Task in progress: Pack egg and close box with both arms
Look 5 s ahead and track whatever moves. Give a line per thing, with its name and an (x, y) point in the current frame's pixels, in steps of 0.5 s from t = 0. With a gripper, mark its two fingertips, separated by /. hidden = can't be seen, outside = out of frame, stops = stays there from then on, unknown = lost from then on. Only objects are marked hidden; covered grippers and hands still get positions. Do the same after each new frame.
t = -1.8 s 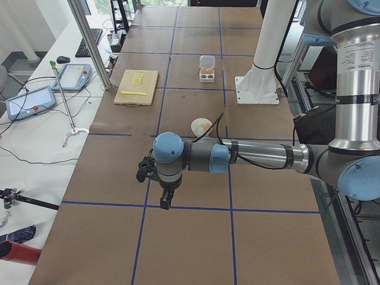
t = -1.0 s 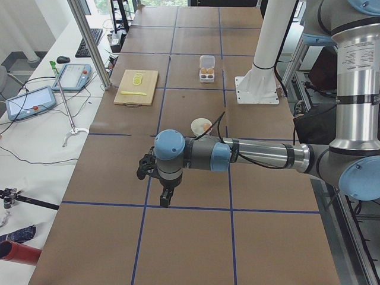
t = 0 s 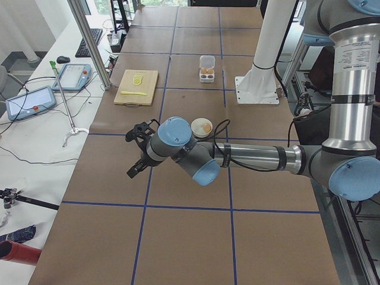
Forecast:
robot's left gripper: (133, 174)/(150, 160) (144, 149)/(161, 139) (169, 129)/(183, 119) (185, 125)/(196, 116) (196, 125)/(206, 118) (200, 127)/(208, 122) (202, 129)/(210, 124) (202, 131)/(210, 126) stops

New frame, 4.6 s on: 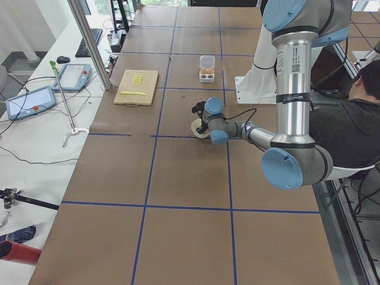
brown egg: hidden hidden hidden (177, 78) (186, 72) (194, 70) (202, 68) (203, 71) (204, 74) stops
robot's left gripper: (202, 133)/(208, 128) (200, 129)/(206, 125) (185, 110)/(192, 107) (176, 83)/(184, 81) (184, 77)/(190, 75) (194, 71)/(201, 70) (201, 70)/(207, 69) (204, 70)/(210, 69) (203, 70)/(211, 69) (204, 68)/(211, 67) (197, 69)/(209, 65)

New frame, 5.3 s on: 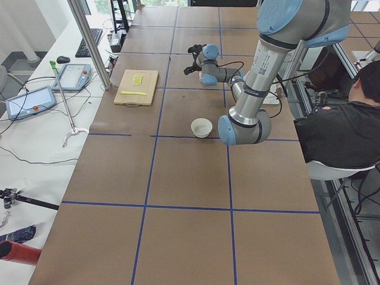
robot's left gripper: (187, 74)/(199, 70) (162, 85)/(174, 80) (146, 117)/(158, 107) (136, 171)/(149, 156) (160, 207)/(168, 186) (166, 208)/(173, 187) (163, 204)/(170, 183) (162, 202)/(169, 181) stops
robot's right gripper: (194, 6)/(192, 2) (194, 6)/(192, 2) (194, 6)/(192, 2) (194, 6)/(192, 1) (193, 5)/(190, 1) (194, 10)/(191, 8) (195, 27)/(194, 24) (199, 46)/(199, 45) (204, 62)/(204, 62) (203, 62)/(203, 62) (197, 50)/(197, 49)

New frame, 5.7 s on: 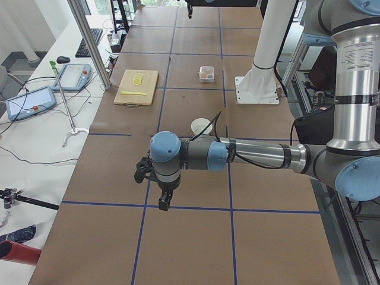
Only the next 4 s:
robot's right gripper: (190, 18)/(190, 17) (192, 8)/(191, 5) (196, 6)/outside stops

